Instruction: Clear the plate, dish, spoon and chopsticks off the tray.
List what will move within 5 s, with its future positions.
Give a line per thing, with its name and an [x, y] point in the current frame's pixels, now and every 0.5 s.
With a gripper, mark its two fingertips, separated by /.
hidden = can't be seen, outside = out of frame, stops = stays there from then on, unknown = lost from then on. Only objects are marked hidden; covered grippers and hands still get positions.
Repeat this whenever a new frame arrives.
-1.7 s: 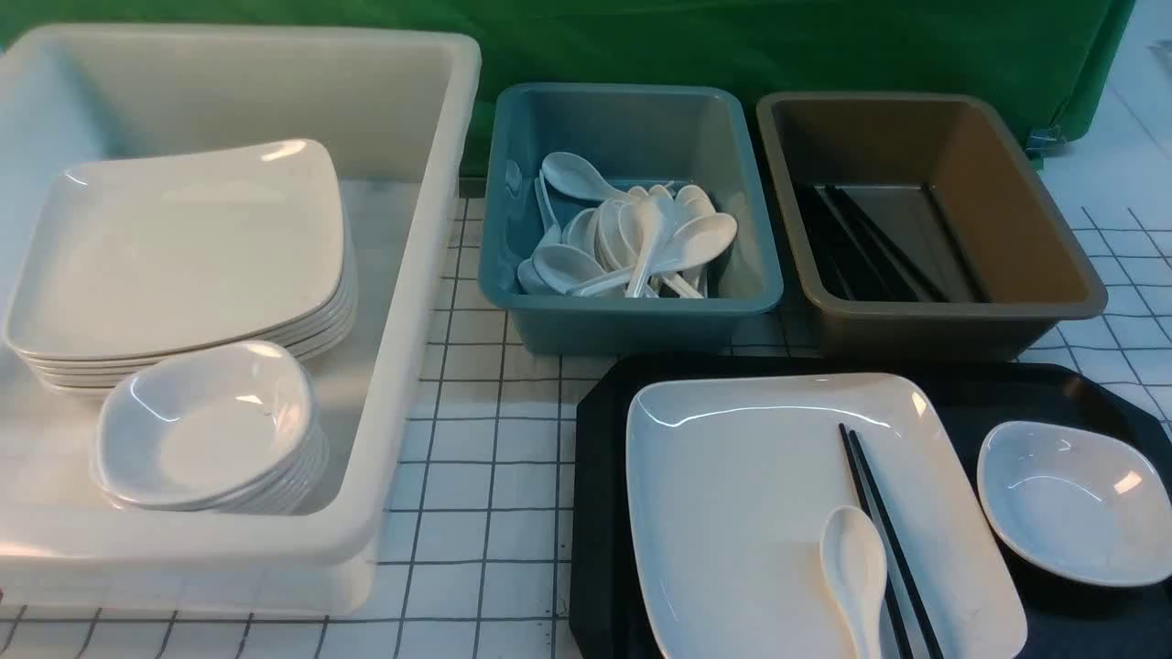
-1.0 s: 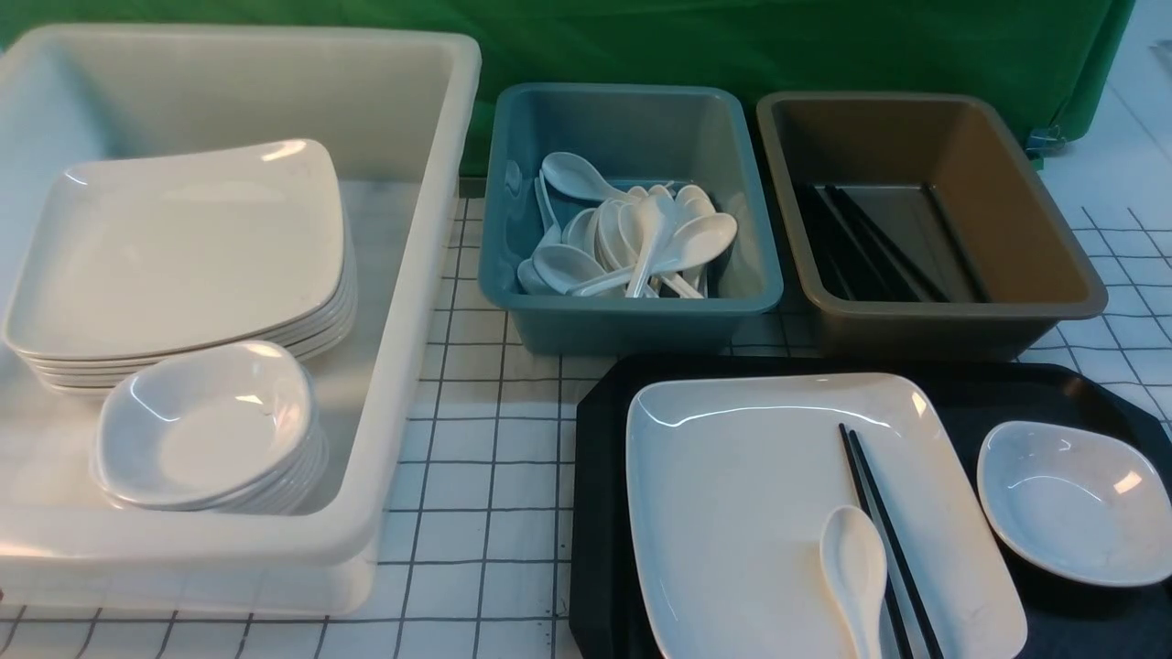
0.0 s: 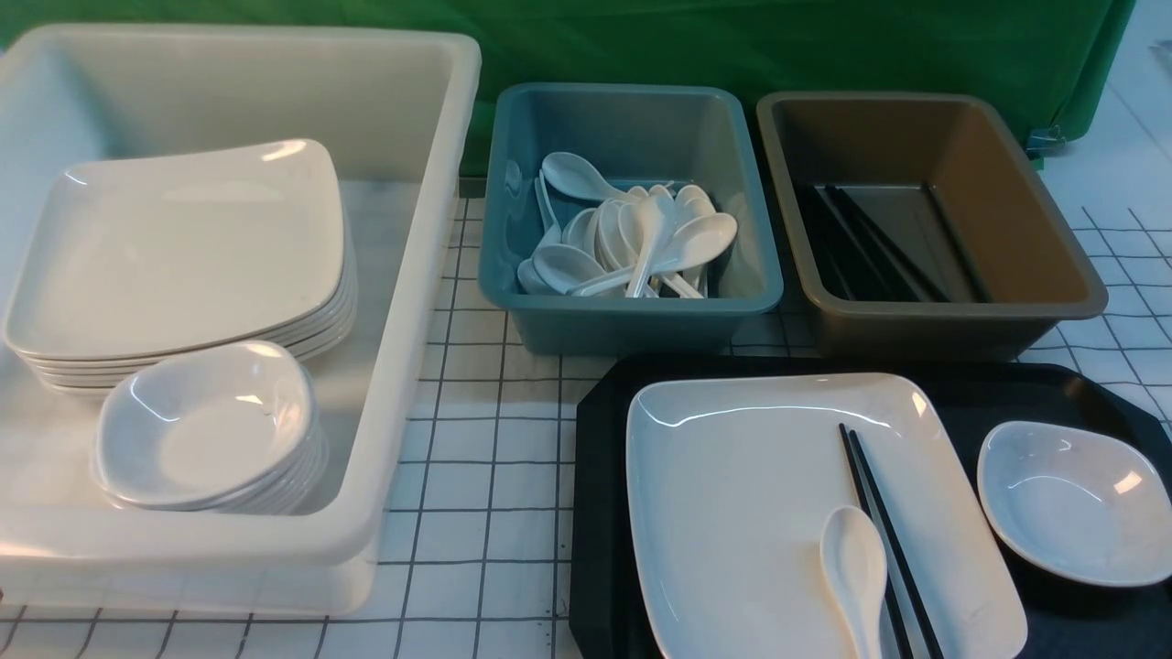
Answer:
white soup spoon: [855, 578] [855, 578] [855, 578] [855, 578] [854, 579] [854, 580] [840, 577] [819, 571] [775, 575] [837, 518] [781, 255]
robot's right gripper: outside outside outside [1089, 633]/[1100, 632] outside outside outside [784, 648]/[844, 642] [803, 645]/[821, 643] [863, 593]/[880, 589] [820, 256]/[836, 257]

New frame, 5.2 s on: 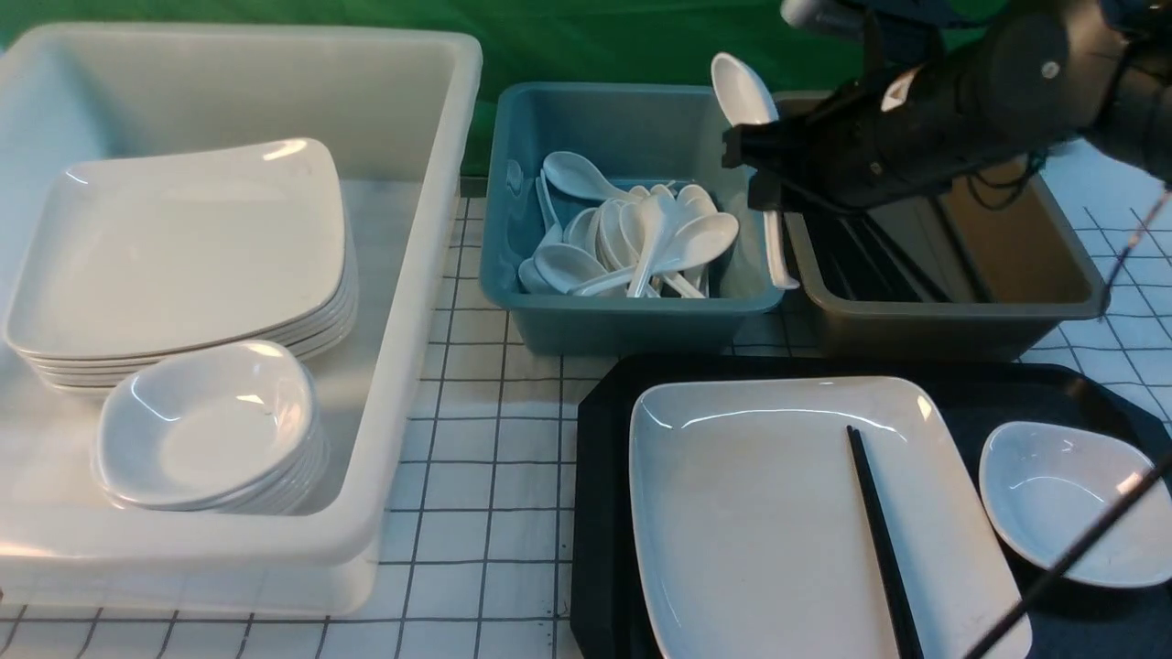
white soup spoon: [758, 150] [705, 247] stops
pair of black chopsticks: [886, 556] [886, 556] [886, 556] [886, 556] [886, 556] [886, 556] [889, 556] [910, 556] [960, 331] [1009, 106] [924, 161]
robot's right gripper: [756, 198]/[771, 200] [696, 216]/[744, 226] [821, 224]/[844, 216] [962, 414]/[983, 408] [904, 622]/[985, 618] [872, 631]/[953, 629] [883, 627]/[928, 626] [919, 641]/[946, 640] [977, 469]/[1006, 465] [976, 140]/[1002, 143] [894, 218]/[925, 224]

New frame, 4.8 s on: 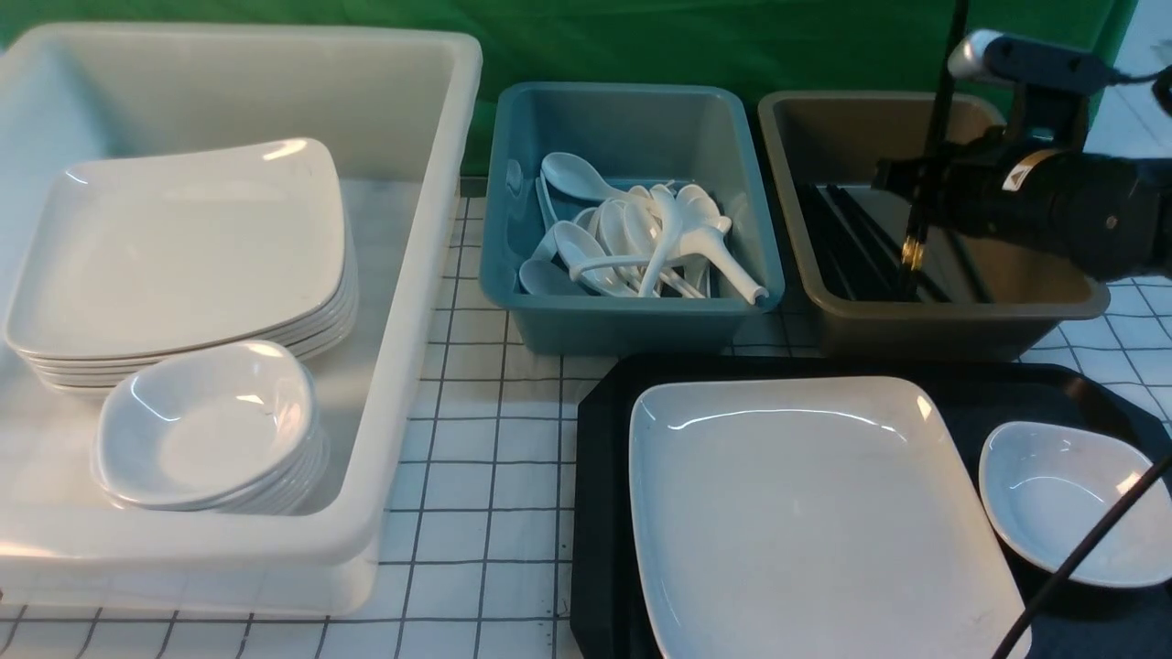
pair of black chopsticks: [938, 124] [896, 233] [887, 249] stops
robot's left gripper: outside outside outside outside outside [15, 542]/[15, 539] [73, 490]/[72, 487] [311, 532]/[314, 529] outside outside outside
robot's right gripper: [908, 178]/[933, 181] [900, 257]/[933, 266] [1076, 190]/[1083, 191] outside outside outside outside outside outside outside outside

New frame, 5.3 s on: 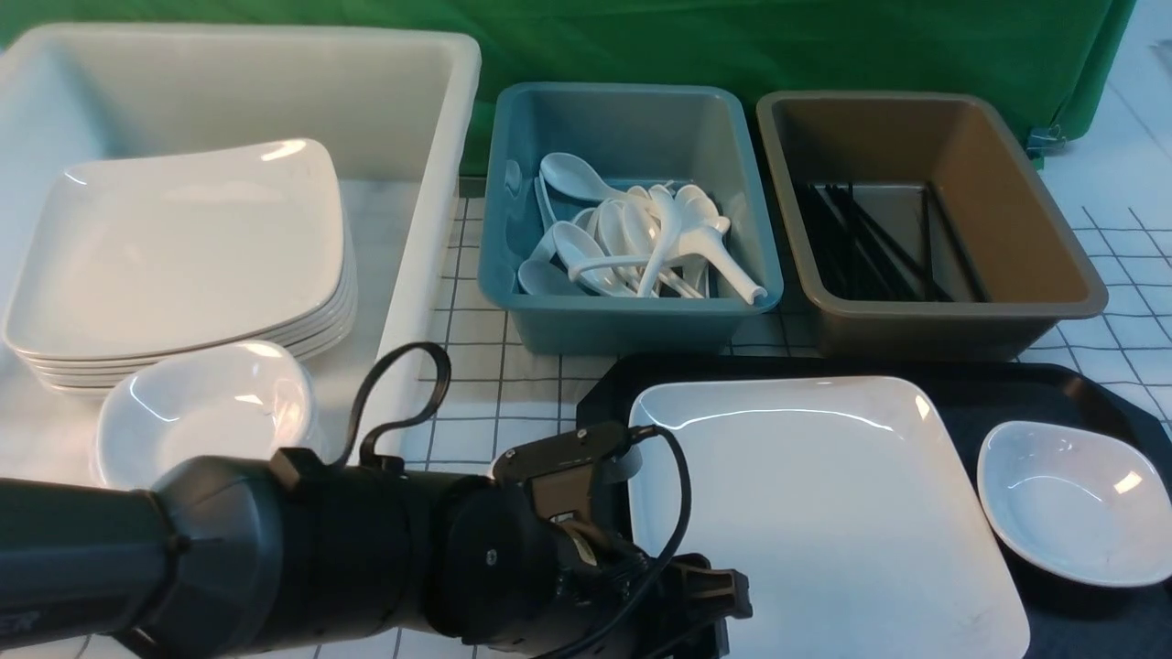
white square plate: [819, 529] [817, 529] [818, 528] [821, 527] [823, 526] [829, 525] [836, 523] [842, 522] [842, 522] [845, 520] [854, 514]
small white dish: [1077, 503] [1074, 506] [1073, 507] [1074, 506] [1075, 505] [1080, 505] [1083, 498] [1084, 491] [1084, 491] [1085, 487] [1086, 478]
robot's left gripper: [643, 643]/[716, 633] [651, 620]/[721, 601] [663, 607]/[713, 590] [662, 607]/[700, 599] [653, 582]/[716, 565] [658, 567]/[710, 550] [671, 568]/[697, 560] [691, 523]/[710, 518] [658, 626]/[727, 611] outside/[752, 637] [708, 635]/[777, 603]

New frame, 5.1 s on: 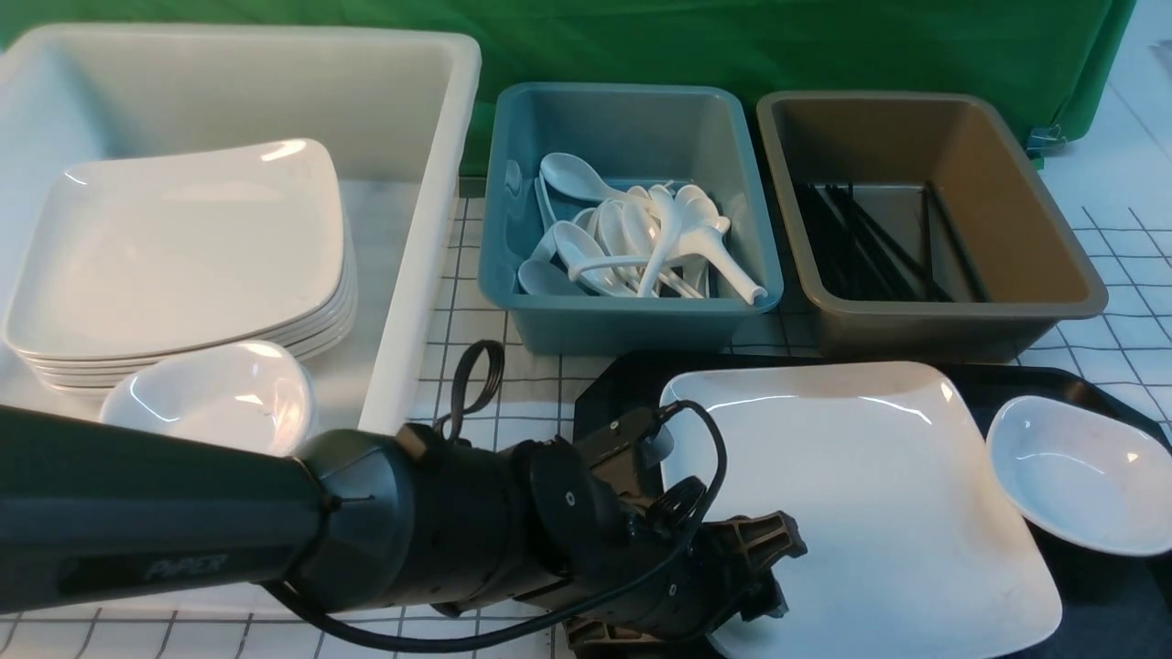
white square plate: [855, 513] [872, 503] [867, 511] [848, 481] [782, 362] [377, 138] [132, 90] [152, 163] [173, 192] [178, 217] [183, 242]
small white dish: [1086, 476] [1101, 467] [1108, 511] [1099, 579] [1102, 632] stops
robot's left gripper: [711, 624]/[771, 597] [726, 591]/[736, 586] [716, 590]/[721, 588] [688, 504]/[694, 503] [608, 360]/[613, 357] [99, 125]/[102, 119] outside outside outside/[0, 220] outside/[7, 231] outside/[17, 245]

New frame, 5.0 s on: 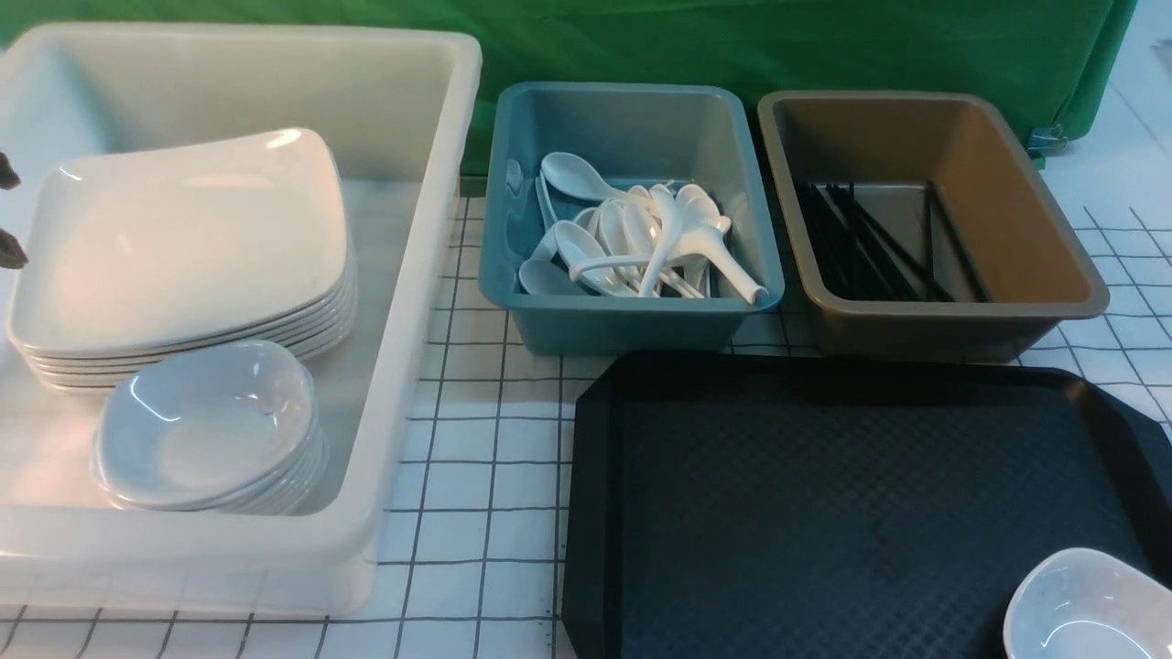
small white dish: [1102, 632] [1102, 632] [1102, 632] [1102, 632] [1104, 633] [971, 506] [739, 378] [242, 376] [190, 408] [201, 419] [201, 416]
robot's left gripper: outside/[17, 245] [77, 299]/[77, 299] [252, 303]/[252, 303] [290, 306]/[290, 306] [288, 305]/[289, 305] [266, 314]/[267, 314] [147, 271]/[148, 271] outside outside stops
robot's right gripper: outside outside outside outside outside [1015, 626]/[1026, 620] [729, 340]/[739, 334] [223, 411]/[228, 395] [184, 475]/[183, 458] [188, 485]/[193, 423] [195, 437]/[216, 364]

